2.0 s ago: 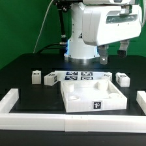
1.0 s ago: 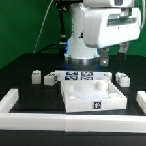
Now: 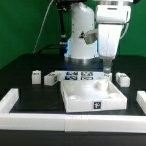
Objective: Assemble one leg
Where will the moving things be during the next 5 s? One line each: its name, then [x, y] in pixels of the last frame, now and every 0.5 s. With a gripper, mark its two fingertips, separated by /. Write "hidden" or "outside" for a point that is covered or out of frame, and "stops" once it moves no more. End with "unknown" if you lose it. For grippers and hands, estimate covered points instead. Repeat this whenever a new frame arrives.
white square tabletop: [92, 95] [92, 95] [92, 95] [92, 95] [92, 95] [92, 96] [93, 96] [98, 98] [106, 101] [112, 104] [112, 104]
gripper: [107, 72]/[109, 66] [101, 77]/[95, 71] [99, 78]/[93, 72] [96, 87]/[90, 80] [95, 91]/[90, 83] [93, 88]/[91, 86] [92, 87]/[92, 87] [103, 91]/[103, 90] [115, 94]/[115, 94] [115, 96]/[114, 93] [116, 98]/[113, 90]

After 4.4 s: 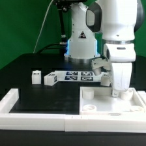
gripper: [114, 95]/[114, 94] [116, 98]/[113, 91] [116, 93]/[114, 86] [116, 81]/[116, 76] [110, 81]/[122, 76] [118, 79]/[136, 76] [117, 78]/[135, 75] [117, 75]/[135, 74] [116, 79]/[134, 78] [116, 80]/[132, 79] [120, 80]/[128, 79]

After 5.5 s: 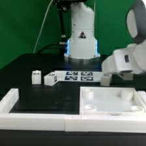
white table leg with markers: [125, 73] [129, 70] [131, 64] [133, 65] [135, 67] [136, 69] [136, 74] [137, 82] [138, 88] [139, 92] [140, 95]
gripper: [121, 74]/[129, 74] [124, 67]/[133, 66] [127, 64]/[135, 64] [129, 64]/[138, 63] [131, 64]/[140, 62] [131, 66]/[142, 65] [127, 69]/[137, 68] [132, 78]/[143, 77] [131, 86]/[143, 85] [133, 89]/[144, 88] [134, 92]/[145, 91]

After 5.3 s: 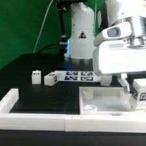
gripper: [131, 92]/outside [127, 93]/outside [126, 89]/outside [129, 88]/outside [129, 89]/outside [135, 88]/outside [134, 89]/outside [134, 87]/outside [139, 87]/outside [131, 86]/outside [128, 92]/outside

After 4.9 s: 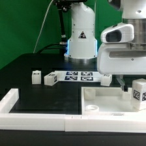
gripper: [128, 91]/outside [130, 93]/outside [136, 92]/outside [134, 91]/outside [135, 91]/[145, 94] [130, 90]/outside [128, 94]/outside [133, 95]/outside [136, 93]/outside [135, 91]/outside [136, 91]/[144, 95]

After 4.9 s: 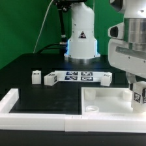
gripper: [135, 91]/[144, 95] [131, 89]/outside [126, 92]/outside [129, 94]/outside [136, 94]/outside [135, 92]/outside [136, 92]/[145, 96] [131, 91]/outside [129, 94]/outside [128, 97]/outside [135, 95]/[145, 94]

